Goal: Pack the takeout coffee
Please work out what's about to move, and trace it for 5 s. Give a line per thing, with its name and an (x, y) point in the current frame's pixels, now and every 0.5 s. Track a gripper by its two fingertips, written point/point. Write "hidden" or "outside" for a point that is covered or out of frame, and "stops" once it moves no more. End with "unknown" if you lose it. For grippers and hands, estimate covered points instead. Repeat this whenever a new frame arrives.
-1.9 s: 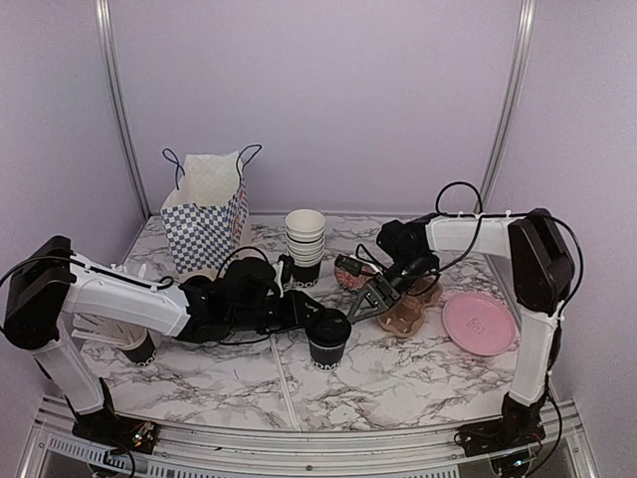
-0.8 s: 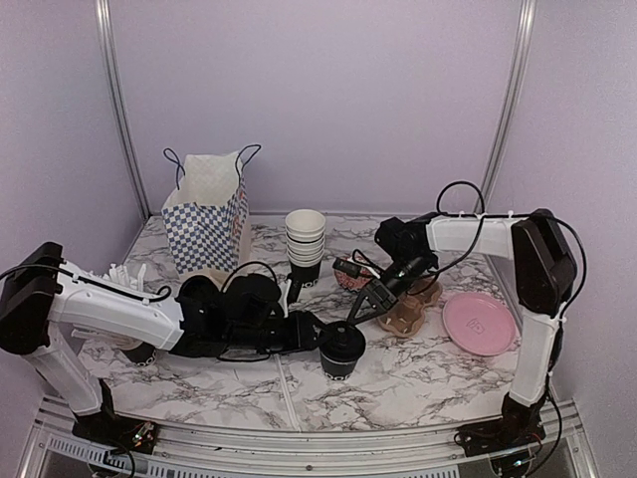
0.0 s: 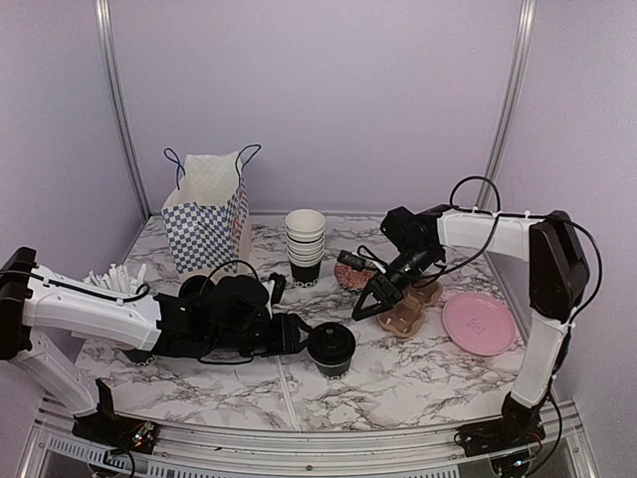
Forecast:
black paper coffee cup: (331, 356) (337, 354) (338, 354) (344, 360) (354, 364) (362, 365) (364, 368) (368, 372) (386, 375) (378, 373) (379, 374)
black plastic cup lid: (330, 342) (339, 337) (339, 338) (346, 344) (356, 349) (364, 350) (363, 353) (365, 357) (392, 363) (381, 359) (383, 361)
robot's left gripper: (296, 339)/(316, 336) (297, 334)/(316, 329) (305, 345)/(318, 341) (317, 345)/(327, 342) (329, 351)/(338, 349) (338, 355)/(344, 353) (335, 351)/(343, 348) (330, 353)/(339, 352) (346, 342)/(356, 342) (331, 350)/(349, 363) (329, 354)/(343, 377)
robot's right gripper: (355, 318)/(357, 313) (358, 326)/(360, 322) (358, 328)/(360, 324) (356, 330)/(357, 326) (357, 332)/(357, 328) (357, 333)/(357, 330) (365, 328)/(365, 322) (384, 325)/(378, 305) (393, 369)/(381, 338) (397, 366)/(385, 330) (389, 378)/(379, 343)

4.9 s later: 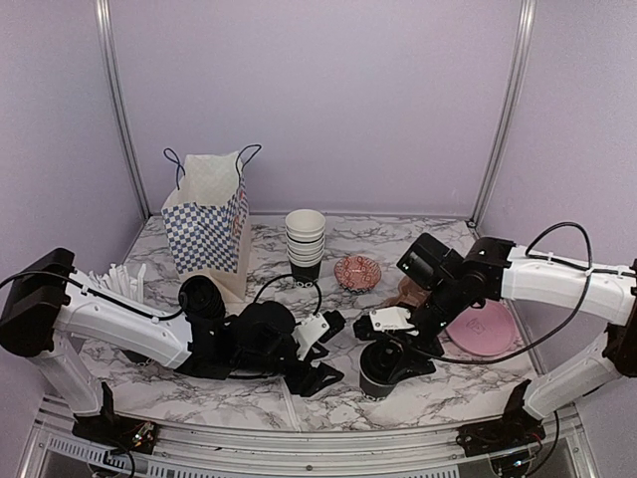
black paper coffee cup: (379, 374) (377, 373) (376, 377) (374, 378) (373, 379) (372, 380) (371, 380) (403, 384) (404, 376) (386, 365) (360, 359)
black plastic cup lid: (383, 361) (381, 361) (380, 365) (378, 366) (376, 367) (374, 368) (372, 368) (382, 390) (381, 380) (369, 358) (352, 343)
robot's left gripper: (327, 355)/(342, 378) (321, 371)/(331, 395) (345, 365)/(351, 379) (349, 364)/(355, 376) (350, 365)/(355, 376) (351, 366)/(356, 377) (346, 369)/(351, 380) (339, 361)/(346, 373) (334, 342)/(343, 356) (305, 310)/(321, 327) (297, 315)/(319, 337)
robot's right gripper: (391, 381)/(379, 344) (388, 377)/(374, 347) (388, 382)/(372, 352) (386, 383)/(370, 353) (385, 385)/(369, 356) (384, 387)/(369, 358) (378, 390)/(364, 361) (381, 415)/(367, 389) (388, 403)/(374, 375) (370, 356)/(359, 325) (345, 354)/(336, 327)

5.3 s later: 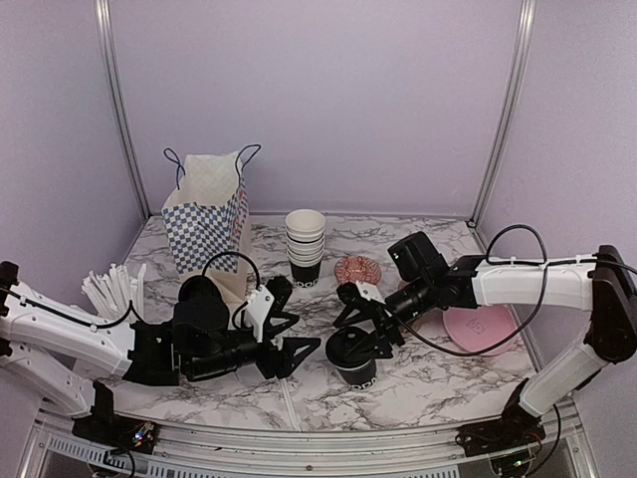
black paper coffee cup: (354, 363) (364, 363) (366, 364) (367, 364) (361, 356) (346, 348) (344, 352) (345, 358) (342, 361) (341, 364) (337, 364)
black plastic cup lid: (350, 347) (365, 348) (368, 350) (369, 349) (368, 336) (358, 324) (356, 328) (356, 335) (351, 340) stops
robot's left gripper: (298, 320)/(320, 343) (304, 326)/(325, 351) (316, 330)/(338, 353) (314, 330)/(337, 352) (308, 338)/(328, 364) (321, 341)/(339, 382) (340, 341)/(354, 378) (328, 351)/(343, 385) (327, 352)/(344, 385) (326, 359)/(341, 388) (325, 361)/(340, 388)
robot's right gripper: (347, 357)/(336, 325) (364, 362)/(351, 326) (379, 361)/(372, 322) (375, 365)/(369, 334) (376, 351)/(367, 318) (366, 338)/(351, 304) (368, 341)/(353, 308) (368, 353)/(353, 321) (360, 355)/(347, 325) (358, 361)/(346, 333) (360, 363)/(347, 337)

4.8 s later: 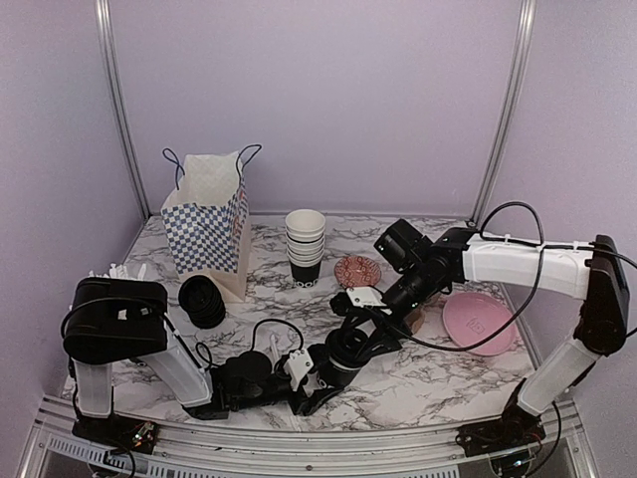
black paper coffee cup: (339, 364) (331, 362) (326, 361) (326, 363) stops
black plastic cup lid: (348, 346) (351, 343) (353, 329) (338, 339) (332, 346) (329, 350) (327, 353) stops
robot's left gripper: (327, 360)/(341, 387) (322, 357)/(338, 384) (307, 350)/(329, 386) (284, 338)/(307, 378) (253, 325)/(288, 349) (243, 321)/(281, 342) stops
robot's right gripper: (358, 361)/(345, 334) (366, 370)/(352, 345) (360, 341)/(351, 313) (342, 350)/(334, 322) (339, 358)/(330, 329) (335, 362)/(326, 334) (332, 365)/(323, 336) stops

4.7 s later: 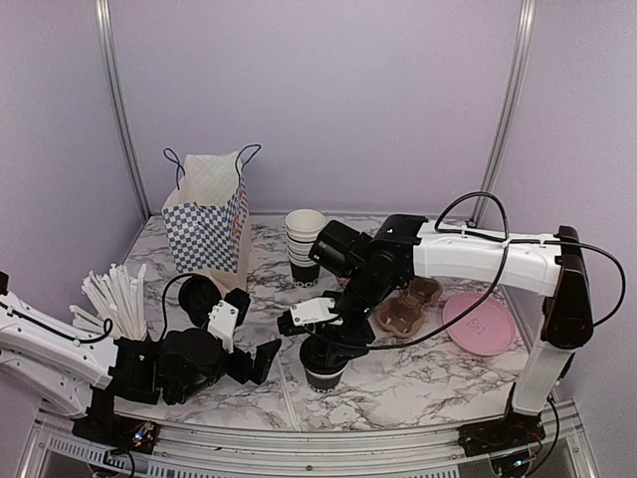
black plastic cup lid: (323, 354) (323, 355) (324, 355) (325, 352) (326, 351) (326, 351) (326, 351) (327, 351) (328, 350) (326, 344) (330, 338)
robot's left gripper: (240, 321)/(280, 343) (241, 322)/(281, 345) (241, 323)/(281, 345) (244, 316)/(286, 336) (264, 316)/(296, 324) (283, 335)/(302, 335) (289, 341)/(304, 341) (291, 345)/(305, 345) (294, 346)/(307, 345) (299, 338)/(308, 335) (312, 335)/(316, 332)
robot's right gripper: (329, 366)/(320, 337) (329, 368)/(320, 339) (329, 370)/(319, 338) (332, 377)/(318, 335) (333, 352)/(323, 306) (367, 335)/(370, 315) (361, 344)/(361, 335) (357, 345)/(357, 339) (354, 347)/(353, 341) (349, 348)/(349, 346) (353, 348)/(354, 348)

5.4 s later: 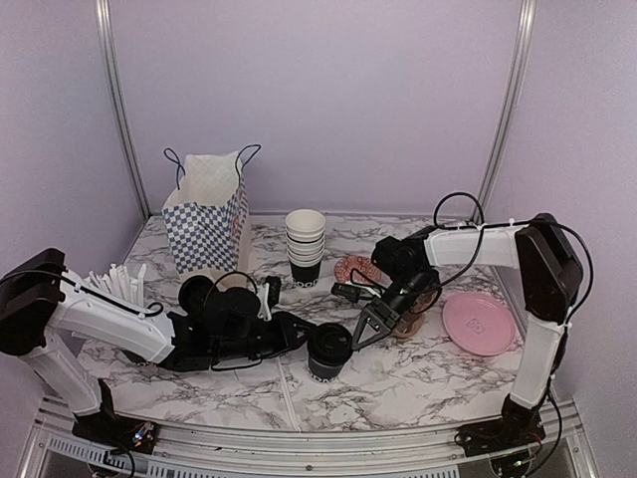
black paper coffee cup: (327, 356) (339, 371) (337, 371) (337, 371) (337, 371) (338, 372) (335, 373) (335, 372) (332, 373) (325, 377) (329, 387)
black plastic cup lid: (330, 342) (340, 357) (338, 357) (338, 357) (338, 357) (339, 360) (336, 360) (336, 359) (334, 360) (328, 366) (342, 378)
robot's left gripper: (310, 337)/(316, 334) (306, 344)/(323, 345) (292, 333)/(315, 337) (292, 343)/(311, 344) (301, 351)/(317, 352) (304, 352)/(320, 352) (312, 352)/(322, 351) (316, 349)/(325, 349) (309, 343)/(321, 345) (307, 329)/(327, 334) (299, 326)/(320, 333)
robot's right gripper: (353, 349)/(354, 349) (353, 339)/(354, 335) (356, 336)/(356, 332) (357, 336)/(357, 332) (359, 342)/(358, 338) (358, 348)/(357, 344) (357, 357)/(357, 357) (358, 360)/(359, 361) (355, 359)/(356, 360) (353, 365)/(352, 362) (355, 364)/(354, 361)

